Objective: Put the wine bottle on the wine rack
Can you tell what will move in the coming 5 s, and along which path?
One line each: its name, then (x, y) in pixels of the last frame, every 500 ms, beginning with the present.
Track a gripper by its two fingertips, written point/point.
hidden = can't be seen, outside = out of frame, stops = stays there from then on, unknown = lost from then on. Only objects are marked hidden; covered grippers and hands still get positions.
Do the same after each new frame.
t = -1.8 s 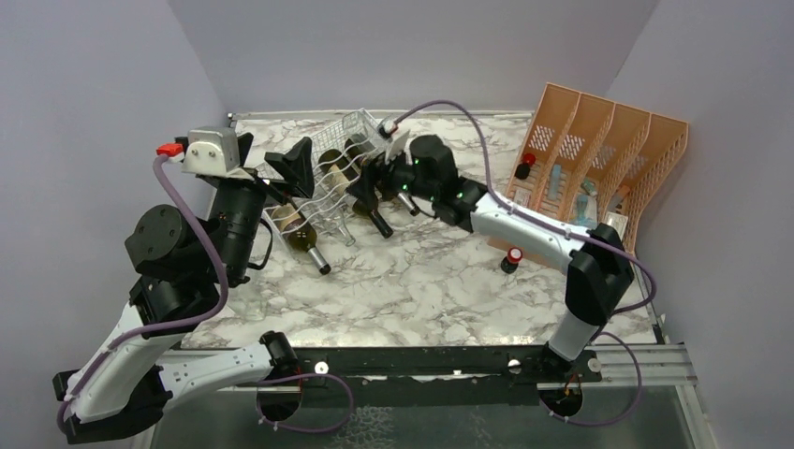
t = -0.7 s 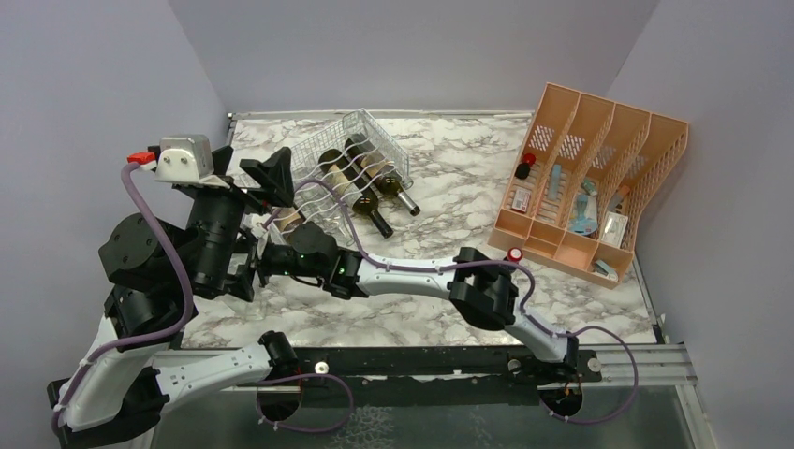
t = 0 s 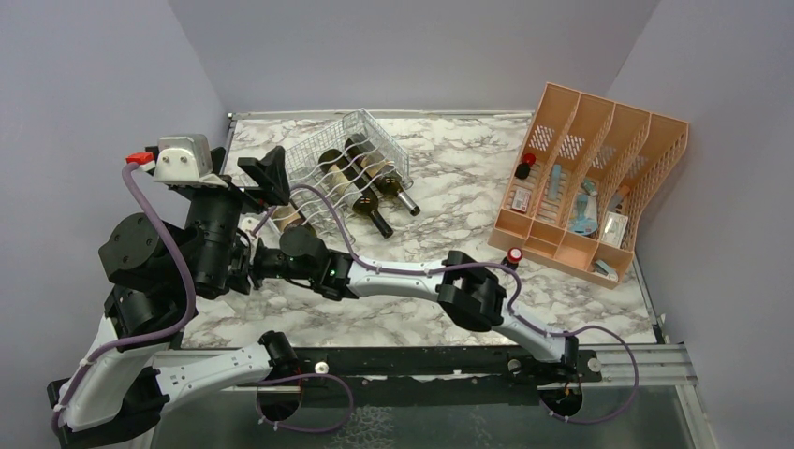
clear square glass bottle: hidden (267, 295) (324, 300) (386, 266) (437, 239) (439, 242) (431, 246) (429, 244) (429, 244) (428, 246) (424, 247)
robot's left gripper: (226, 146)/(282, 147) (226, 147)/(282, 147) (251, 158)/(305, 161) (297, 174)/(346, 181) (349, 196)/(390, 210) (405, 230)/(429, 260) (426, 232)/(445, 265) (429, 238)/(440, 257) (424, 230)/(434, 252) (423, 234)/(427, 255) (421, 233)/(423, 250)
robot's right gripper: (211, 283)/(215, 267) (252, 285)/(255, 272) (313, 282)/(317, 270) (376, 241)/(385, 233) (439, 202)/(451, 199) (440, 215)/(451, 211) (434, 220)/(445, 215) (436, 218)/(446, 213) (445, 213)/(470, 201) (443, 240)/(467, 224) (429, 266)/(449, 249)

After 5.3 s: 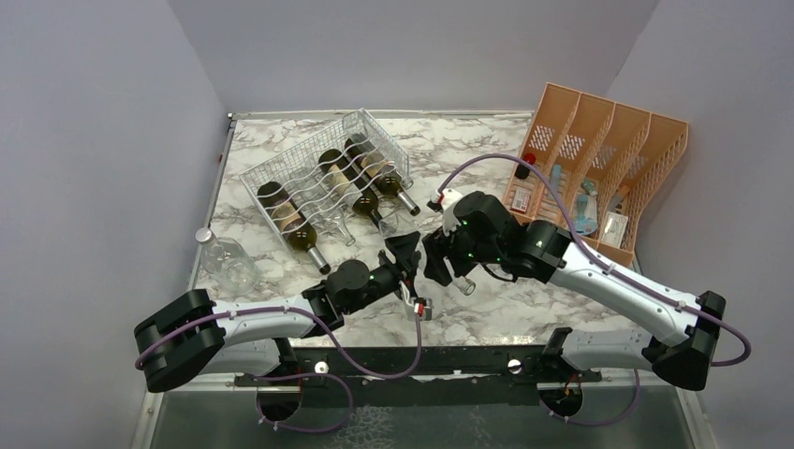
clear square glass bottle: (422, 247) (419, 248) (418, 247) (429, 228) (429, 208) (389, 201) (340, 170) (337, 162) (341, 165) (344, 167) (349, 169)
robot's left gripper: (421, 235)/(421, 252) (417, 235)/(417, 252) (416, 234)/(417, 252) (405, 213)/(420, 244) (354, 161)/(400, 182) (325, 162)/(374, 178) (283, 164)/(334, 171) (281, 165)/(332, 171) (286, 164)/(337, 171) (281, 161)/(334, 168) (271, 155)/(325, 160)
robot's right gripper: (426, 273)/(445, 257) (423, 273)/(442, 257) (425, 272)/(441, 258) (439, 247)/(459, 235) (433, 234)/(453, 224) (389, 229)/(407, 219) (339, 198)/(357, 188) (340, 189)/(357, 180) (341, 188)/(359, 179) (340, 184)/(365, 171) (335, 174)/(359, 160)

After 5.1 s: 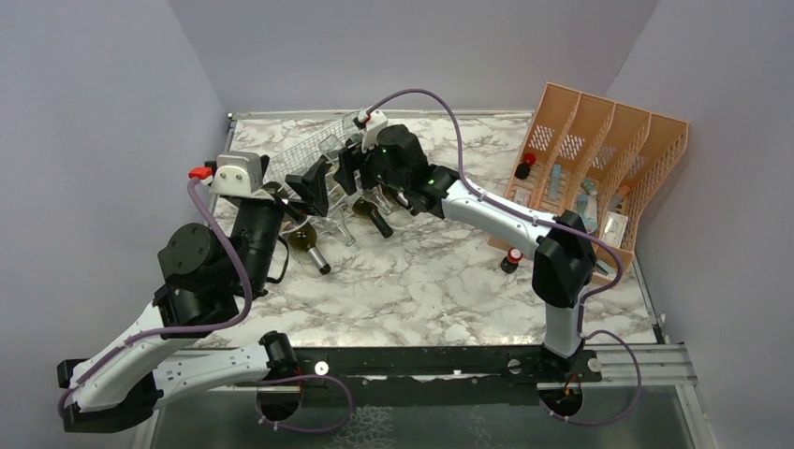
clear round bottle with silver cap: hidden hidden hidden hidden hidden (227, 262) hidden hidden hidden (280, 284) (312, 294)
robot's left gripper: (271, 155)/(324, 160) (268, 155)/(321, 160) (268, 155)/(321, 160) (268, 155)/(321, 160) (259, 148)/(314, 153) (240, 139)/(296, 142) (238, 141)/(293, 144) (234, 145)/(289, 147) (237, 146)/(292, 149) (238, 146)/(293, 148) (257, 152)/(311, 156)
robot's right gripper: (336, 176)/(360, 162) (351, 188)/(376, 173) (354, 191)/(371, 180) (344, 188)/(368, 174) (332, 177)/(362, 157) (251, 242)/(265, 209) (213, 261)/(224, 229) (200, 261)/(208, 240) (209, 252)/(214, 240) (255, 267)/(259, 254) (299, 278)/(303, 266)

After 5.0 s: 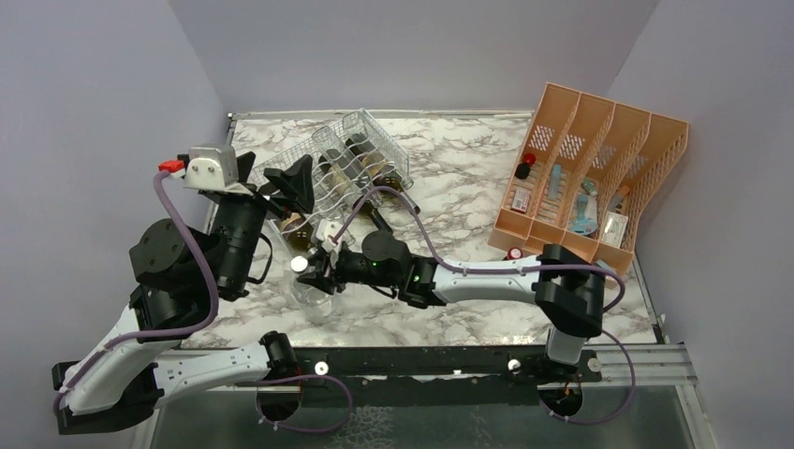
clear round bottle with silver cap: (311, 294) (321, 297) (323, 298) (322, 297) (335, 291) (360, 286) (373, 286) (378, 285) (381, 282) (385, 278) (385, 276)
robot's left gripper: (256, 151)/(310, 156) (258, 151)/(312, 155) (259, 152)/(313, 156) (260, 153)/(315, 157) (265, 156)/(319, 160) (309, 171)/(358, 179) (346, 188)/(388, 197) (352, 205)/(390, 213) (349, 221)/(385, 229) (357, 242)/(382, 248) (366, 243)/(383, 247)
robot's right gripper: (297, 278)/(301, 265) (301, 279)/(308, 258) (292, 276)/(300, 255) (299, 282)/(305, 264) (312, 275)/(317, 263) (353, 264)/(361, 253) (394, 278)/(402, 268) (418, 310)/(425, 301) (423, 320)/(431, 312) (421, 318)/(431, 309) (414, 316)/(427, 303)

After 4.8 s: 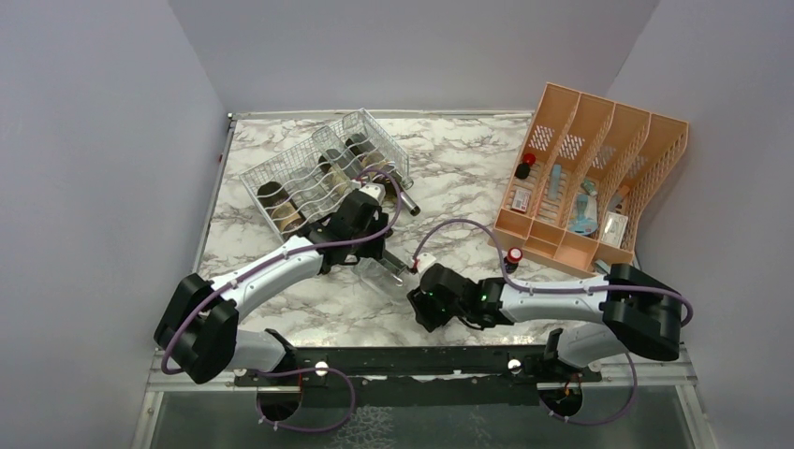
clear round bottle with silver cap: (386, 277) (383, 275) (385, 276) (394, 278) (401, 269) (382, 242) (314, 183) (312, 178) (309, 174) (305, 169) (305, 169)
robot's left gripper: (365, 243)/(383, 247) (368, 243)/(383, 246) (367, 242)/(381, 245) (362, 229)/(382, 232) (340, 199)/(368, 202) (289, 175)/(328, 174) (262, 181)/(305, 178) (248, 186)/(295, 182) (249, 185)/(296, 182) stops
robot's right gripper: (418, 318)/(431, 305) (409, 313)/(421, 300) (412, 310)/(419, 301) (424, 312)/(431, 303) (431, 308)/(438, 299) (407, 282)/(416, 274) (336, 229)/(346, 222) (323, 209)/(333, 204) (326, 215)/(335, 209) (312, 201)/(329, 191) (313, 197)/(339, 184)

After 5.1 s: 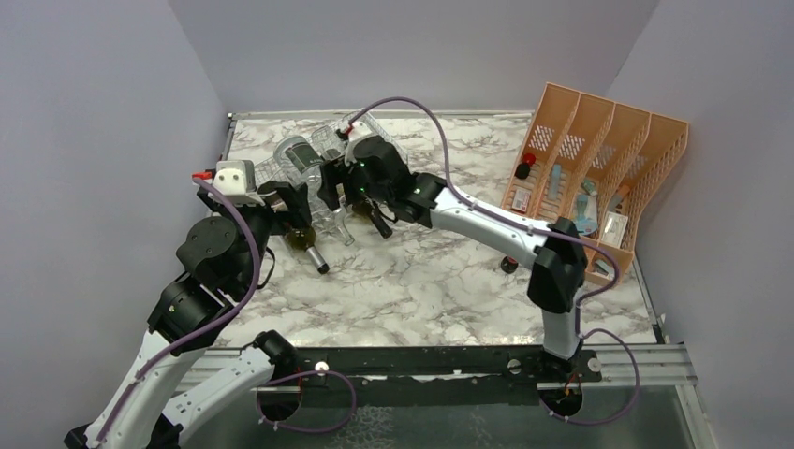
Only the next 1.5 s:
robot's left gripper: (256, 184)/(305, 183) (258, 197)/(305, 197) (217, 192)/(267, 193) (193, 193)/(247, 193)
robot's right gripper: (320, 194)/(347, 181) (417, 224)/(450, 217) (510, 203)/(547, 204) (530, 198)/(569, 198)

